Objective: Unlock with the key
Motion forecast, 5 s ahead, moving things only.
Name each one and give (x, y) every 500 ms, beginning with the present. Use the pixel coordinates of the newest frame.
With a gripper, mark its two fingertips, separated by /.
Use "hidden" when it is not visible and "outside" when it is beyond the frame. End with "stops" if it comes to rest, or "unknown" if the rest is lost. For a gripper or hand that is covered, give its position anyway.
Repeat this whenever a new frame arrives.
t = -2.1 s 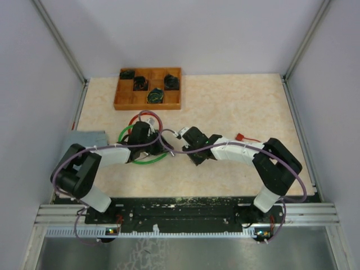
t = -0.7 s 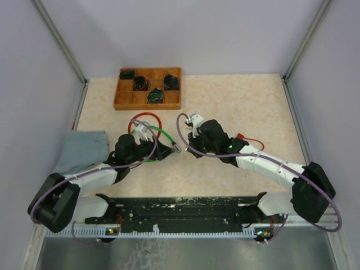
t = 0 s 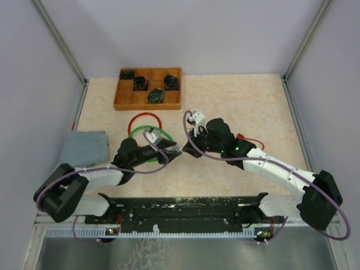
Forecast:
small silver keys: (183, 149) (183, 150) (184, 152) (188, 153) hidden hidden hidden hidden hidden hidden (191, 167)
robot's left gripper: (177, 144)/(181, 152) (183, 148)/(184, 152) (182, 147)/(182, 147) (170, 144)/(176, 149) (149, 151)/(158, 149) (144, 150)/(154, 147) (146, 151)/(155, 149) (147, 151)/(156, 148) (148, 151)/(157, 149) (149, 150)/(159, 148) (150, 149)/(160, 147)
robot's right gripper: (183, 149)/(183, 148) (181, 150)/(181, 149) (185, 153)/(185, 152) (192, 156)/(192, 156) (193, 163)/(194, 162) (187, 164)/(192, 158) (186, 163)/(197, 159) (187, 162)/(194, 161) (189, 162)/(193, 161) (190, 167)/(195, 163) (188, 163)/(195, 161)

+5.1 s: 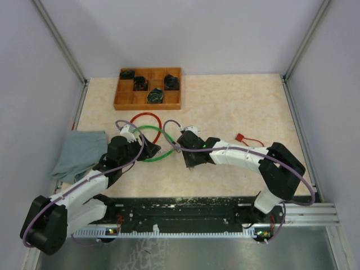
small silver keys: (191, 167) hidden hidden hidden hidden (195, 161) (198, 168) (199, 172) stops
robot's left gripper: (151, 149)/(160, 147) (151, 150)/(160, 148) (151, 150)/(161, 148) (155, 150)/(163, 148) (159, 150)/(167, 148) (159, 150)/(167, 148) (159, 151)/(167, 148) (159, 151)/(167, 149) (159, 154)/(167, 151) stops
robot's right gripper: (188, 163)/(194, 161) (192, 167)/(197, 166) (193, 163)/(195, 162) (192, 161)/(193, 160) (191, 157)/(195, 155) (187, 153)/(192, 150) (187, 166)/(191, 163) (192, 167)/(197, 164) (195, 175)/(198, 172) (197, 170)/(197, 170) (193, 168)/(195, 165)

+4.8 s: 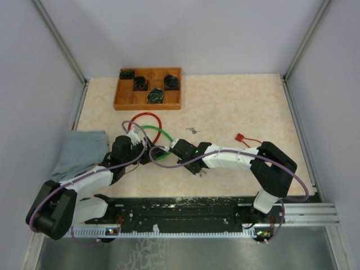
robot's left gripper: (159, 156)/(166, 152) (159, 156)/(166, 153) (158, 156)/(166, 152) (157, 155)/(165, 152) (156, 155)/(164, 152) (157, 155)/(165, 152) (157, 155)/(165, 152) (157, 155)/(165, 152) (161, 156)/(168, 153) (167, 157)/(173, 154) (165, 156)/(172, 153)
robot's right gripper: (195, 168)/(195, 168) (196, 175)/(203, 170) (196, 181)/(202, 177) (183, 175)/(189, 171) (188, 163)/(194, 158) (192, 166)/(196, 158) (196, 174)/(198, 166) (197, 170)/(198, 166) (196, 168)/(197, 168) (191, 164)/(191, 163) (197, 173)/(202, 167)

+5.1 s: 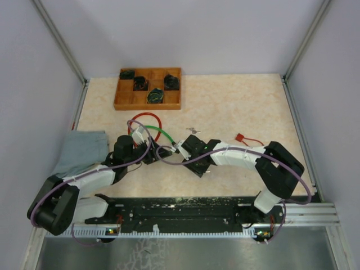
small silver keys: (205, 171) (202, 171) (198, 170) (188, 169) (187, 169) (186, 169) (181, 167) (180, 158) (177, 155) (178, 154) (179, 152)
robot's left gripper: (165, 156)/(171, 153) (164, 157)/(171, 154) (166, 156)/(172, 153) (172, 159)/(178, 156) (170, 157)/(176, 154) (168, 159)/(175, 156) (167, 159)/(173, 156) (168, 158)/(173, 156) (170, 153)/(172, 151) (172, 149)/(172, 149) (174, 145)/(174, 145)
robot's right gripper: (198, 174)/(202, 167) (197, 172)/(199, 169) (194, 170)/(196, 168) (188, 167)/(189, 166) (190, 171)/(193, 166) (189, 169)/(190, 169) (184, 167)/(184, 166) (178, 157)/(178, 156) (177, 155)/(177, 154) (175, 154)/(175, 154) (176, 153)/(180, 151)

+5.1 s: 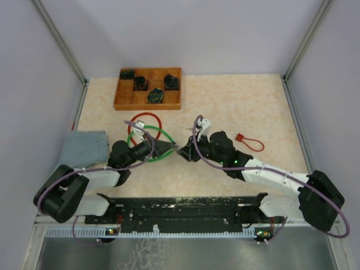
small silver keys: (179, 152) (179, 153) (180, 155) (181, 156) (187, 157) (195, 156) (197, 156) (196, 159) (189, 159) (184, 160) (180, 160)
robot's right gripper: (177, 151)/(181, 149) (183, 149)/(186, 145) (179, 152)/(180, 150) (179, 152)/(179, 152) (187, 152)/(187, 151) (197, 152)/(197, 152) (198, 153)/(198, 153) (197, 155)/(198, 155) (192, 156)/(192, 156) (183, 159)/(183, 159) (179, 158)/(179, 158)

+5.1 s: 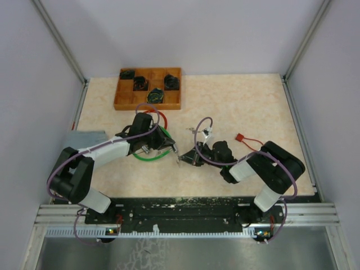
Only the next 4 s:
green cable lock: (152, 142) (152, 142) (152, 142) (151, 145) (150, 147) (151, 143) (152, 136) stops
small silver keys: (179, 160) (179, 160) (179, 159) (179, 159) (178, 158) (175, 156) (172, 157) stops
robot's right gripper: (179, 158)/(179, 158) (179, 157)/(179, 157) (179, 156)/(180, 156) (179, 156)/(179, 156) (177, 153)/(177, 153) (176, 152)/(176, 152) (173, 152)/(173, 152) stops

